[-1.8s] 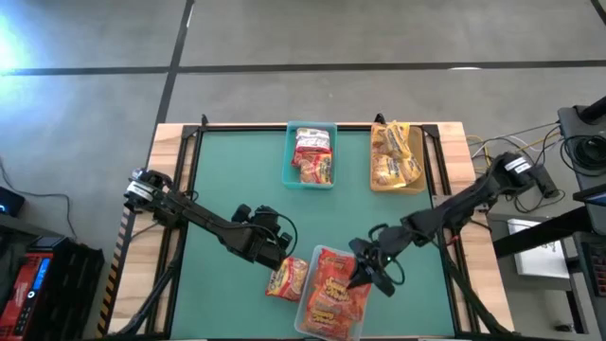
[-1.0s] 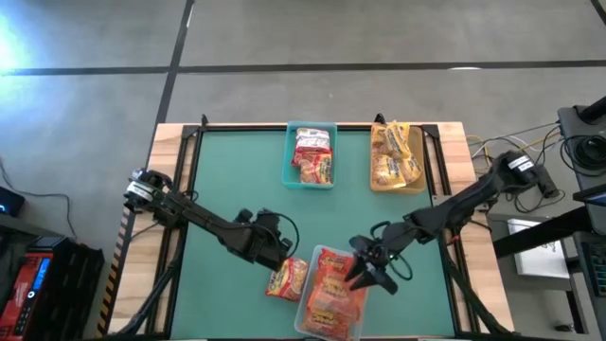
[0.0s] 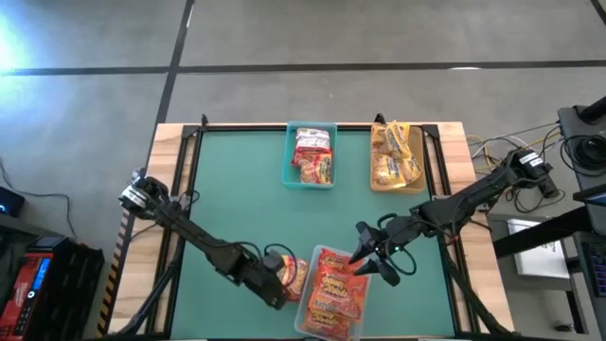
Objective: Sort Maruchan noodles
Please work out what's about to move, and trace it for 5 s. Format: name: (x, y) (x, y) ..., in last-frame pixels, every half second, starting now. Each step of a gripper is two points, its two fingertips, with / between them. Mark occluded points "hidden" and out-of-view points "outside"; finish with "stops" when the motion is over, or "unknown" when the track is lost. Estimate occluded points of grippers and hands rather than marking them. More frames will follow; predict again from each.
red and yellow noodle packet: (288, 278) (291, 270) (294, 262) (307, 229) (312, 220) (310, 221) (322, 216) (328, 214) stops
robot's left gripper: (277, 289)/(280, 292) (281, 293)/(284, 296) (285, 279)/(288, 282) (295, 241)/(297, 244) (300, 226)/(303, 230) (285, 225)/(288, 228) (306, 220)/(309, 223) (315, 215)/(318, 218) (319, 220)/(322, 223) (313, 221)/(316, 225) (312, 221)/(315, 224)
robot's right gripper: (354, 274)/(350, 265) (355, 273)/(350, 264) (354, 272)/(350, 263) (353, 270)/(349, 261) (349, 230)/(351, 222) (346, 229)/(347, 223) (346, 219)/(348, 214) (354, 221)/(357, 216) (356, 219)/(359, 214) (349, 213)/(352, 208) (344, 205)/(349, 200)

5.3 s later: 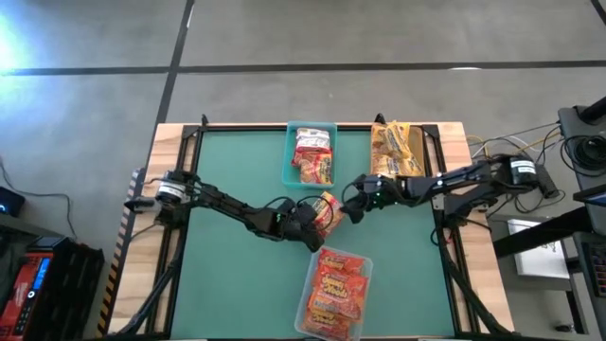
red and yellow noodle packet: (326, 213) (325, 213) (324, 213) (322, 214) (321, 193) (319, 171) (318, 158) (314, 162) stops
robot's left gripper: (312, 220)/(315, 224) (311, 219)/(314, 222) (311, 218)/(314, 221) (308, 206)/(312, 209) (303, 202)/(306, 205) (289, 187)/(293, 189) (288, 185)/(292, 188) (288, 185)/(292, 188) (284, 184)/(288, 186) (249, 174)/(253, 176) (235, 180)/(238, 181)
robot's right gripper: (340, 208)/(346, 202) (330, 214)/(335, 207) (328, 214)/(332, 209) (329, 215)/(331, 211) (330, 211)/(332, 208) (329, 180)/(331, 176) (324, 160)/(328, 156) (320, 159)/(325, 153) (331, 161)/(337, 151) (346, 180)/(351, 169) (356, 210)/(356, 199)

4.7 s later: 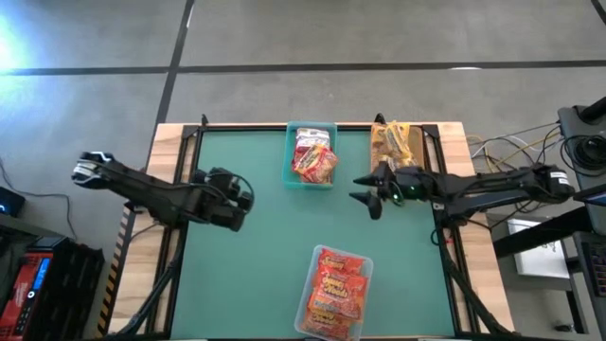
robot's left gripper: (237, 176)/(241, 178) (246, 188)/(249, 191) (261, 207)/(262, 212) (256, 204)/(257, 208) (256, 196)/(257, 200) (256, 192)/(258, 196) (248, 187)/(250, 191) (242, 183)/(243, 187) (234, 177)/(235, 181) (225, 171)/(225, 175) (221, 169)/(221, 172)
robot's right gripper: (349, 192)/(353, 181) (360, 219)/(359, 207) (364, 222)/(364, 209) (364, 223)/(364, 210) (364, 223)/(364, 210) (366, 221)/(365, 208) (369, 220)/(368, 207) (372, 221)/(371, 208) (378, 215)/(376, 202) (388, 208)/(385, 195) (391, 207)/(387, 194)

